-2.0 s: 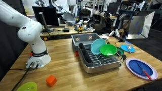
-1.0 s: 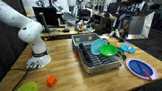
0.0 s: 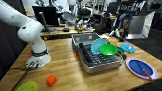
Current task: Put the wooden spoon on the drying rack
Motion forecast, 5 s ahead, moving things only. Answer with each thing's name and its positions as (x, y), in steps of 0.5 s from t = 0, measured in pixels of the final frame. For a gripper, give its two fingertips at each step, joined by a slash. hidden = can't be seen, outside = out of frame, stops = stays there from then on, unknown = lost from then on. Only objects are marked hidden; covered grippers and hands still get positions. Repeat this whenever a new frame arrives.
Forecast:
gripper: outside/(137, 1) outside outside outside outside (149, 3)/(136, 8) (147, 11)/(135, 16) (147, 11)/(135, 16) (146, 13)/(135, 18) (140, 21)/(129, 24) (136, 26)/(127, 27)

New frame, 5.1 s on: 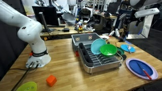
gripper: (136, 26)/(126, 28) (136, 26)/(126, 28) (131, 31)/(122, 32) (128, 37)/(120, 36) (126, 43)/(118, 43) (126, 46)/(118, 46) (126, 46)/(118, 46) (124, 49)/(116, 48) (123, 50)/(115, 48) (122, 48)/(115, 47) (123, 48)/(115, 47)

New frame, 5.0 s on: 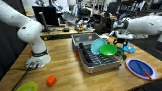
wooden spoon: (117, 49) (117, 49) (117, 49) (117, 49) (117, 49) (117, 48) (117, 48) (118, 47) (119, 43) (122, 43) (124, 47)
gripper: (123, 48)/(115, 47) (123, 48)/(115, 47) (122, 48)/(115, 47) (121, 51)/(113, 49) (120, 51)/(114, 50) (118, 51)/(115, 50) (117, 50)/(116, 50) (118, 48)/(117, 48) (119, 46)/(118, 45) (124, 44)/(123, 43) (125, 49)/(123, 48)

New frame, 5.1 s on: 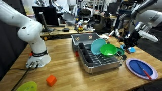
wooden spoon: (125, 48) (128, 49) (129, 50) (135, 50) (144, 51) (144, 51) (142, 50) (140, 48) (137, 47) (136, 46) (131, 41)
gripper: (125, 49)/(124, 49) (130, 51)/(129, 51) (130, 51)/(129, 51) (137, 53)/(136, 52) (149, 54)/(149, 54) (151, 53)/(151, 53) (149, 53)/(149, 53) (143, 50)/(143, 51) (140, 48)/(140, 49) (139, 48)/(140, 49) (133, 40)/(134, 42)

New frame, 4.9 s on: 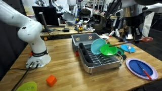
wooden spoon: (132, 42) (127, 41) (126, 41) (124, 42) (119, 43) (113, 45) (109, 45) (104, 45) (100, 46) (98, 48) (97, 51)
gripper: (135, 42)/(136, 43) (130, 40)/(131, 41) (130, 40)/(131, 41) (127, 40)/(129, 42) (122, 40)/(124, 42) (116, 42)/(118, 43) (109, 40)/(111, 41) (105, 40)/(106, 41) (102, 42)/(104, 42) (101, 44)/(102, 45) (100, 46)/(101, 47)

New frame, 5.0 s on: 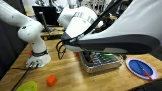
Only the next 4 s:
wooden spoon: (97, 51) (95, 53) hidden (89, 54) (87, 53) (85, 53) stops
gripper: (100, 46)/(101, 47) (99, 47)/(101, 48) (97, 47)/(100, 48) (93, 42)/(100, 46) (94, 35)/(102, 39) (100, 31)/(108, 35) (112, 37)/(121, 40) (118, 44)/(128, 48) (118, 49)/(129, 55)

